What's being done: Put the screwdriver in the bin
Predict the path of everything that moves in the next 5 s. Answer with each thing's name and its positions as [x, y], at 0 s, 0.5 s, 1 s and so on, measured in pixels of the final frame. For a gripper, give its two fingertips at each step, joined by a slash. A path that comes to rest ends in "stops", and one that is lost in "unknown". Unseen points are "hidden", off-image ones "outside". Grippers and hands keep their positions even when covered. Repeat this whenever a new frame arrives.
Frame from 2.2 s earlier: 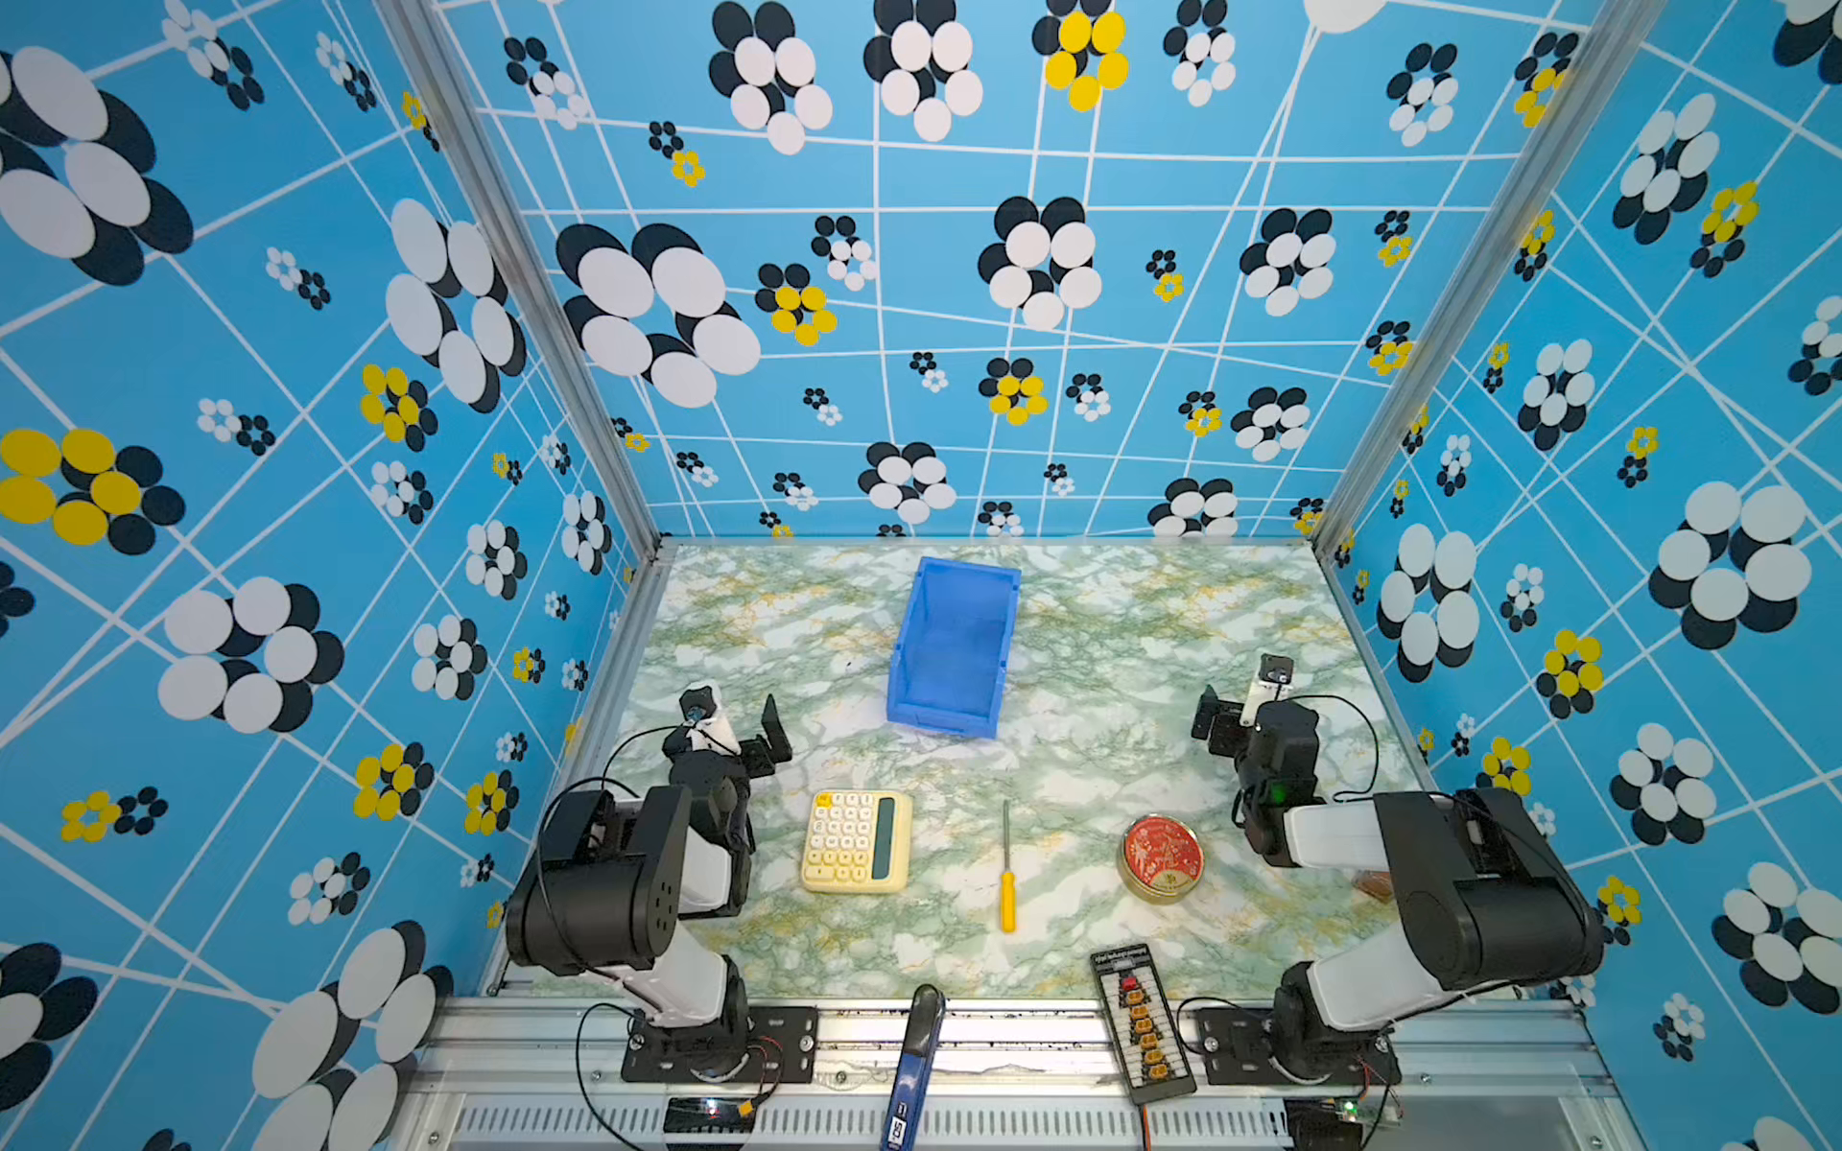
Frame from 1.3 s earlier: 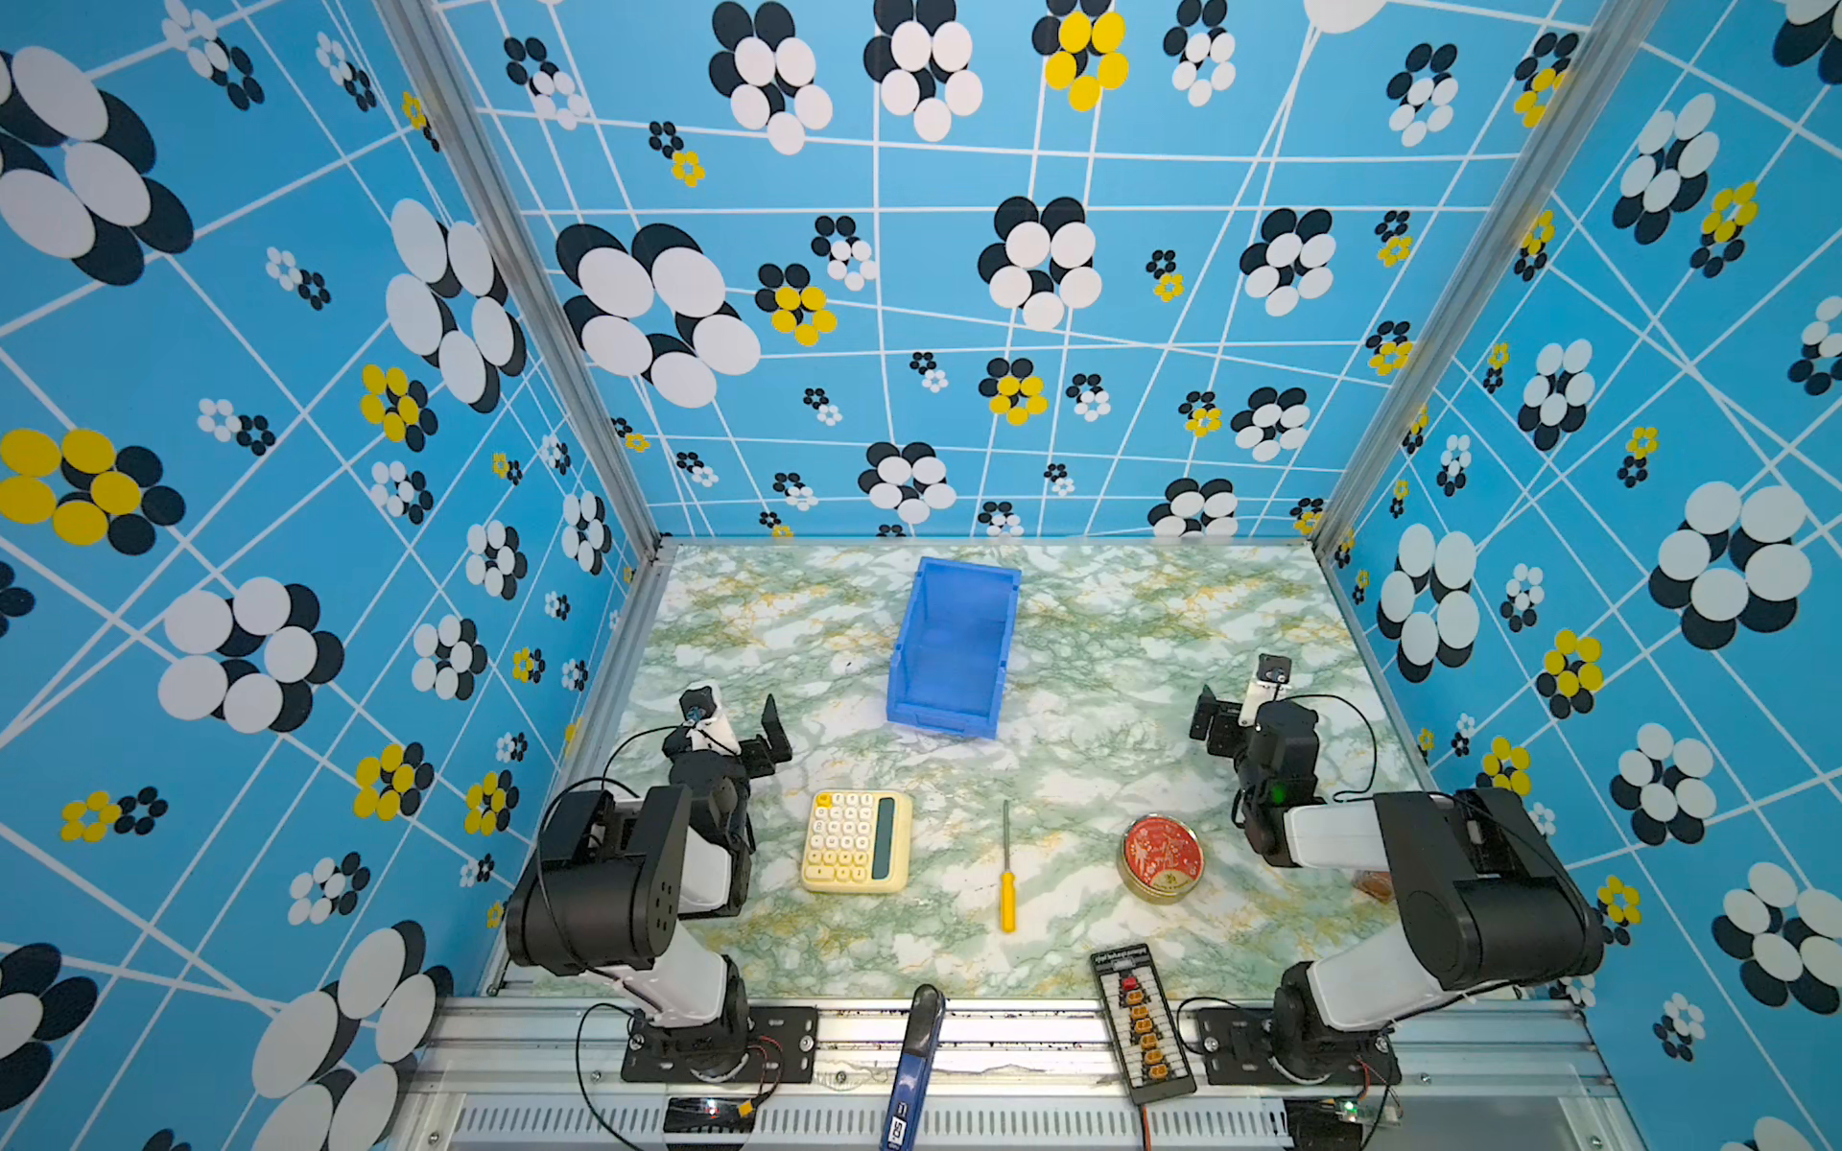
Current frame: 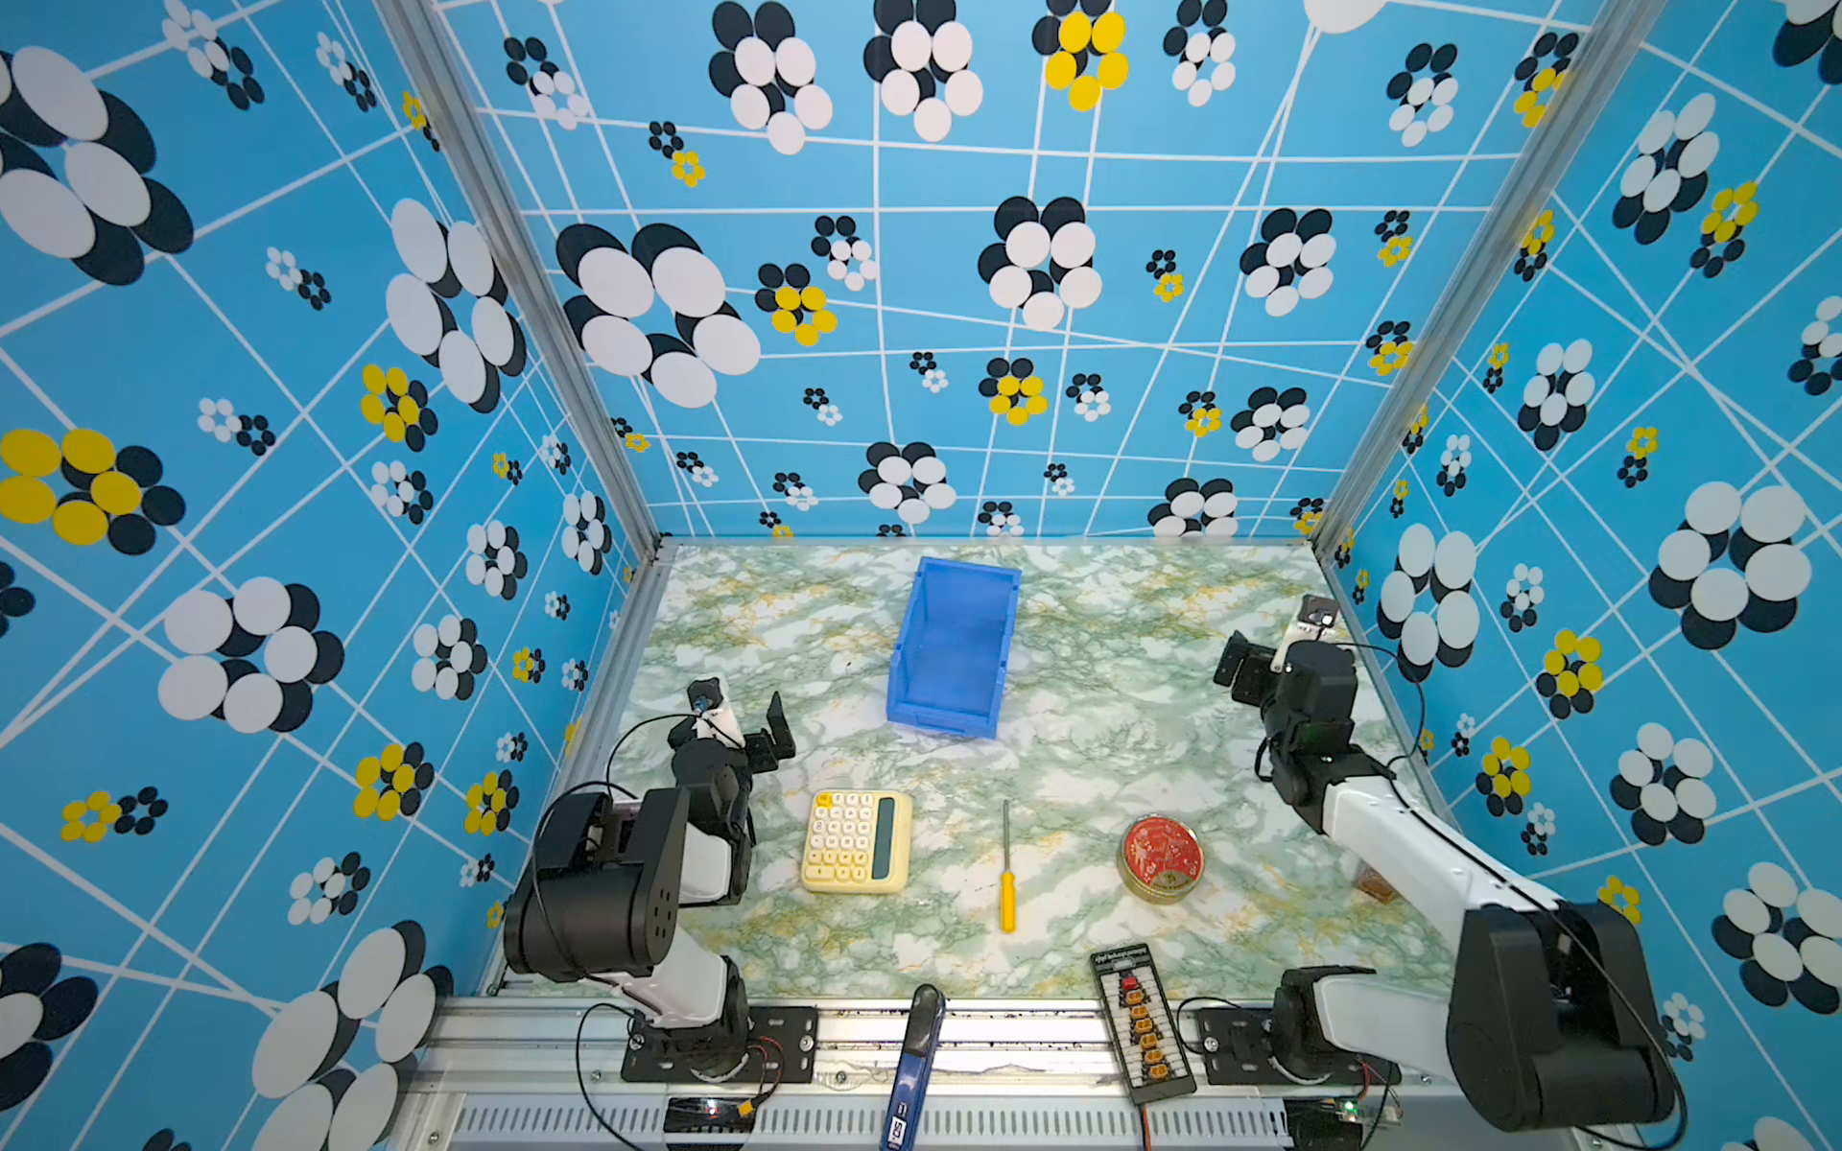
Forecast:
yellow-handled screwdriver: [1007, 872] [1007, 872] [1007, 872] [1007, 872] hidden hidden hidden hidden hidden [973, 699] hidden
left gripper: [717, 688]/[777, 691] [741, 661]/[801, 658] [753, 656]/[810, 654] [783, 671]/[838, 680] [786, 673]/[838, 684] [791, 672]/[844, 682] [797, 674]/[851, 687] [807, 682]/[859, 699] stops
right gripper: [1235, 633]/[1289, 645] [1156, 701]/[1214, 701] [1058, 822]/[1114, 811] [976, 913]/[1023, 899] [981, 918]/[1027, 904] [988, 918]/[1026, 906] [999, 917]/[1023, 910] [1003, 908]/[1018, 905] [993, 845]/[1007, 842] [968, 725]/[982, 723] [945, 666]/[960, 666]

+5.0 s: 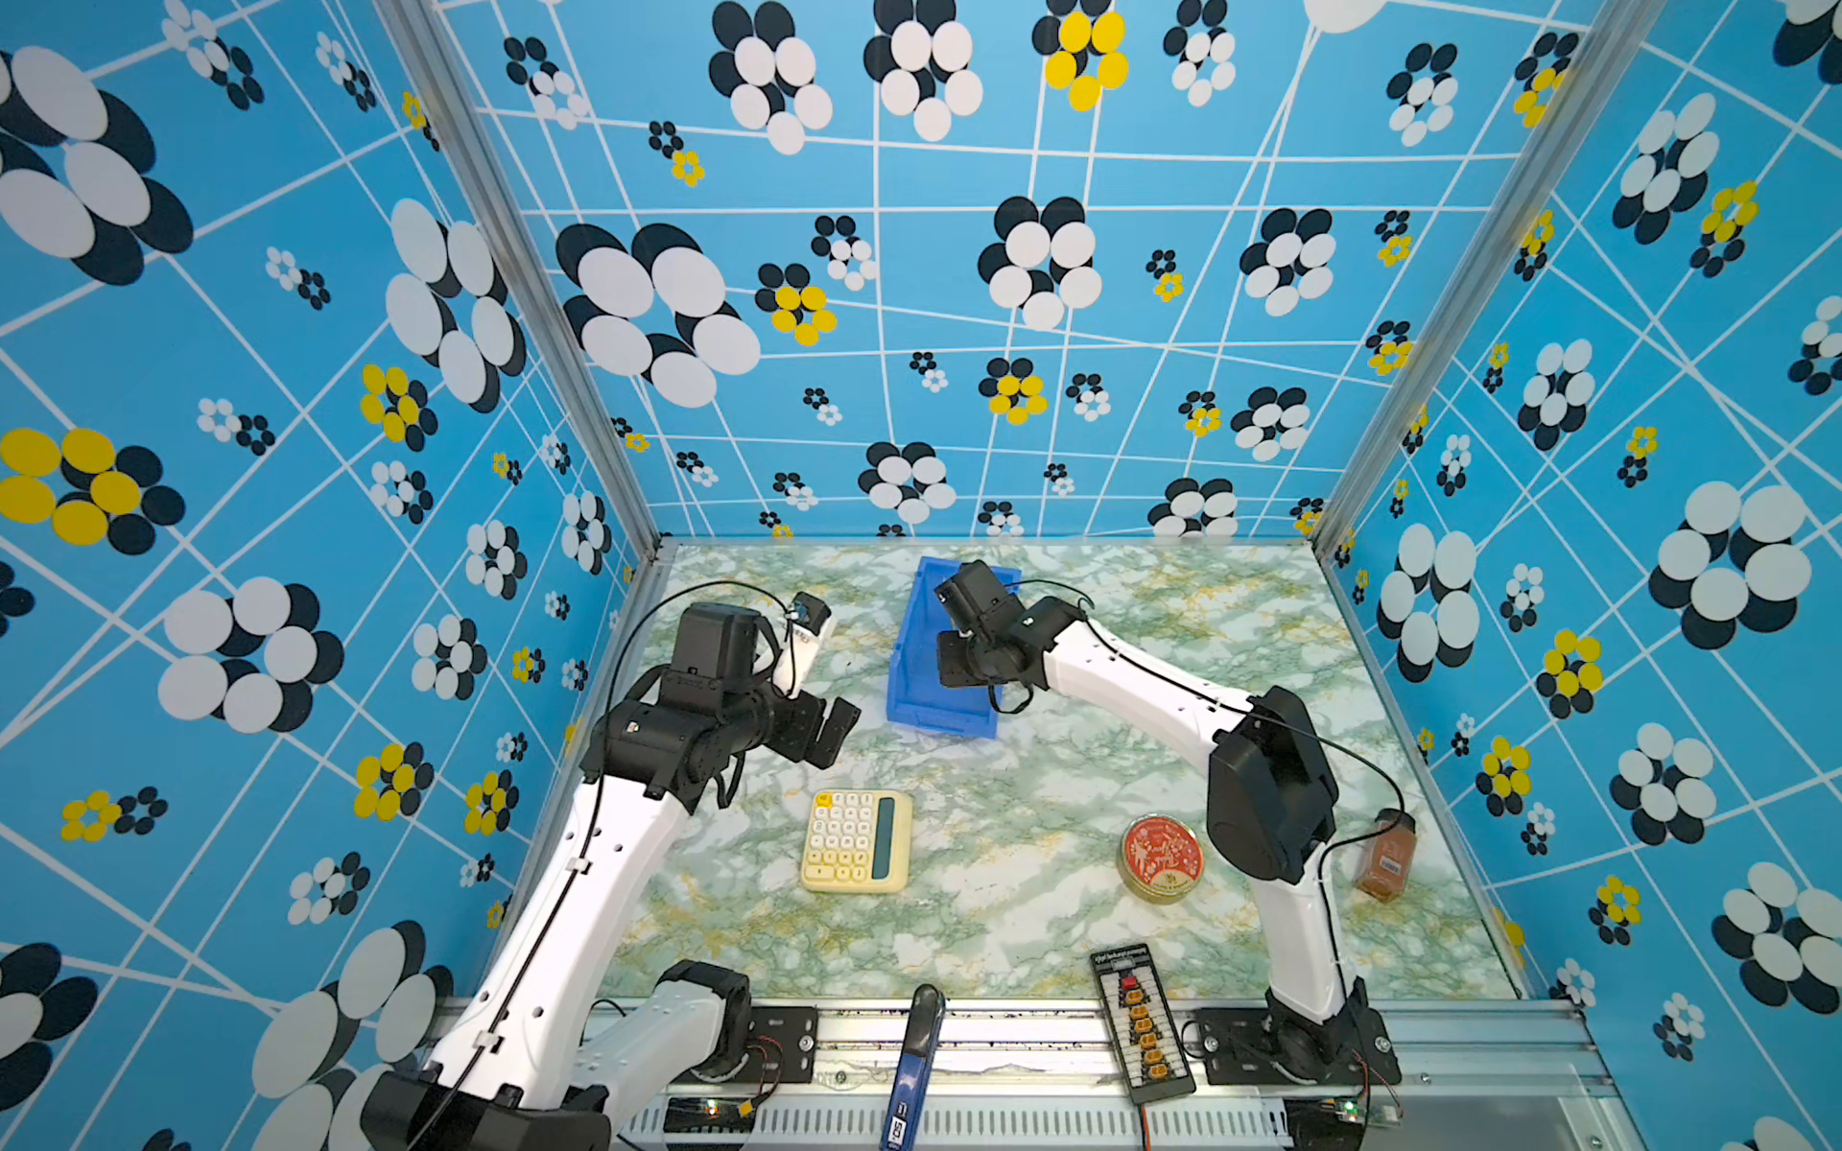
left gripper: [800, 693]/[855, 711] [806, 688]/[861, 705] [804, 688]/[861, 703] [804, 688]/[861, 702] [804, 687]/[858, 701] [790, 684]/[844, 694] [759, 681]/[814, 686] [754, 688]/[812, 691] [733, 698]/[795, 699] stops
right gripper: [944, 662]/[958, 662] [924, 662]/[938, 662] [921, 668]/[937, 668] [917, 671]/[940, 671] [919, 652]/[964, 652] [963, 627]/[1013, 627] [1077, 674]/[1131, 675] [1148, 691]/[1203, 696] [1182, 701]/[1237, 707] [1215, 711]/[1270, 719] [1238, 716]/[1293, 727]

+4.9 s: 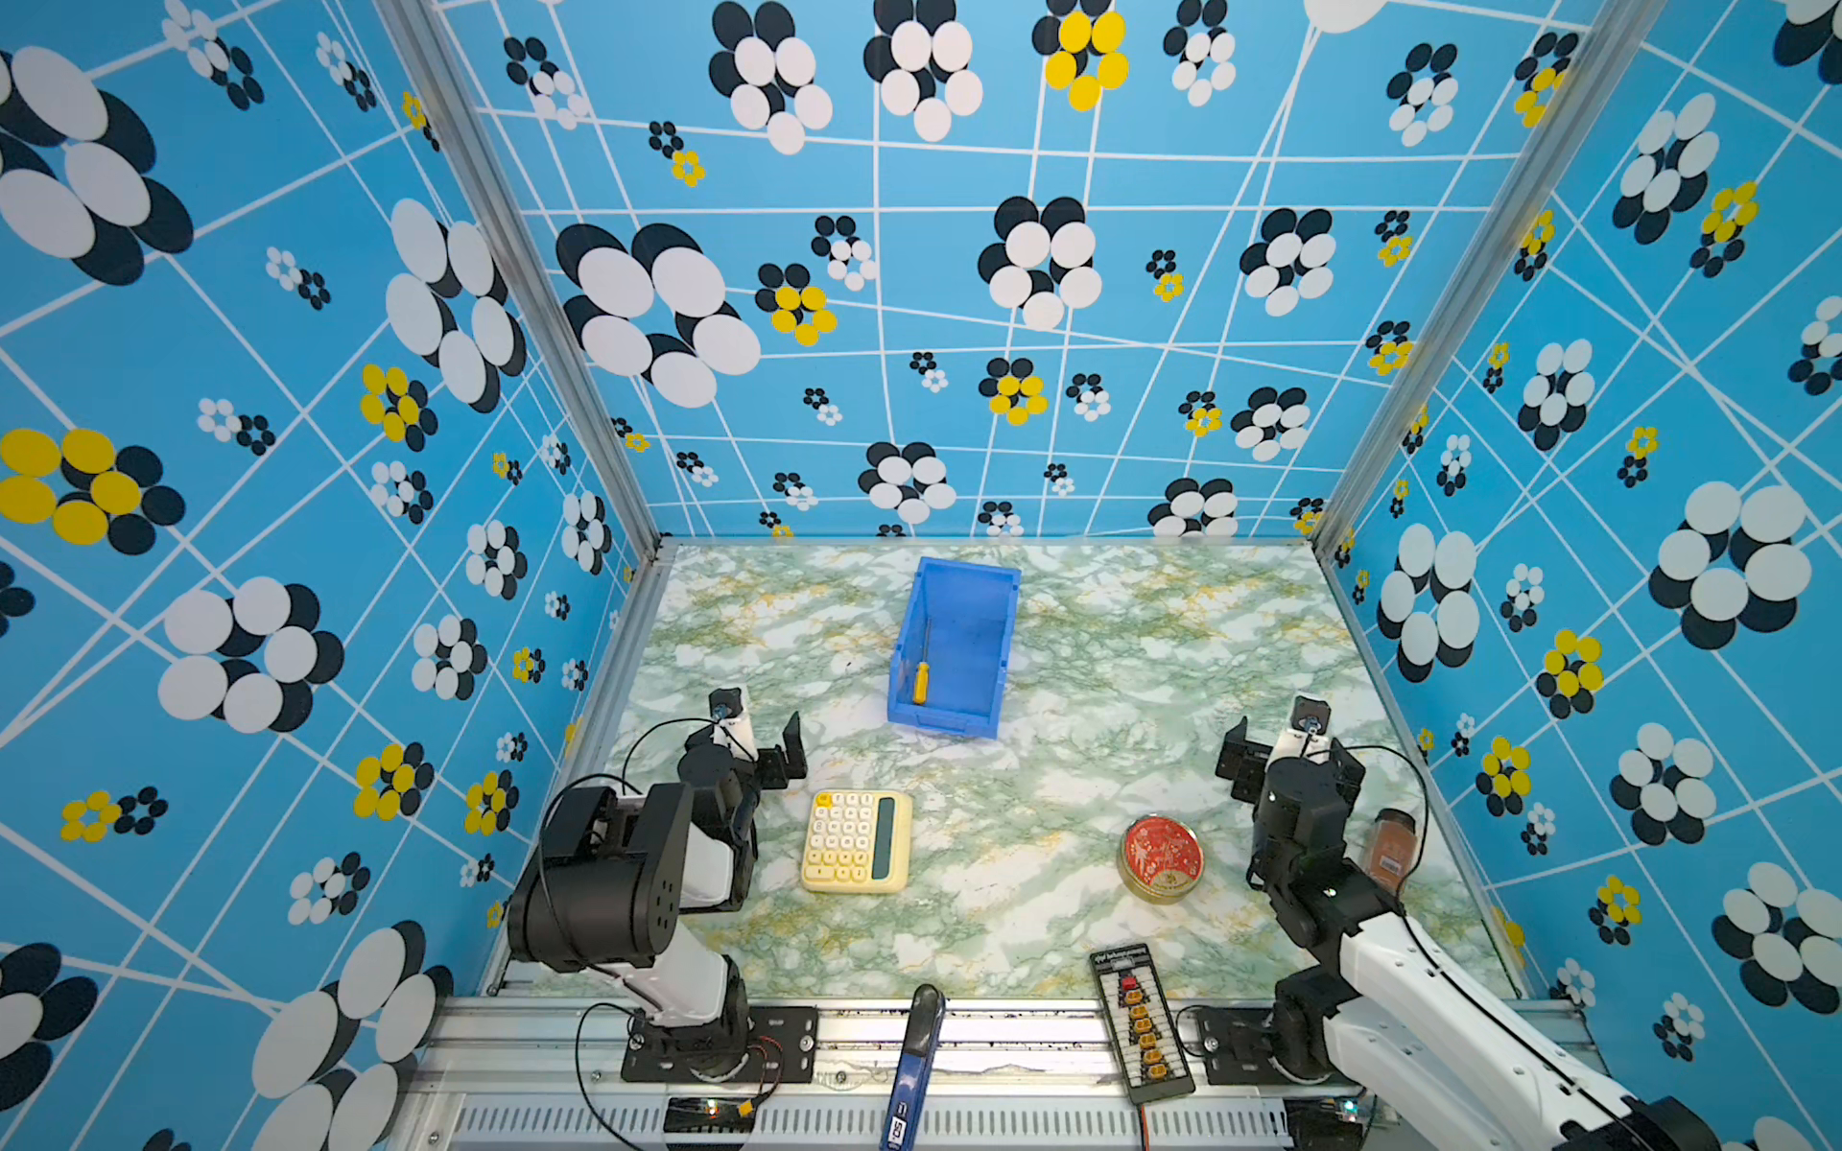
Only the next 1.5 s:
right gripper: [1240, 716]/[1295, 728] [1229, 716]/[1284, 725] [1206, 693]/[1261, 696] [1203, 691]/[1258, 693]

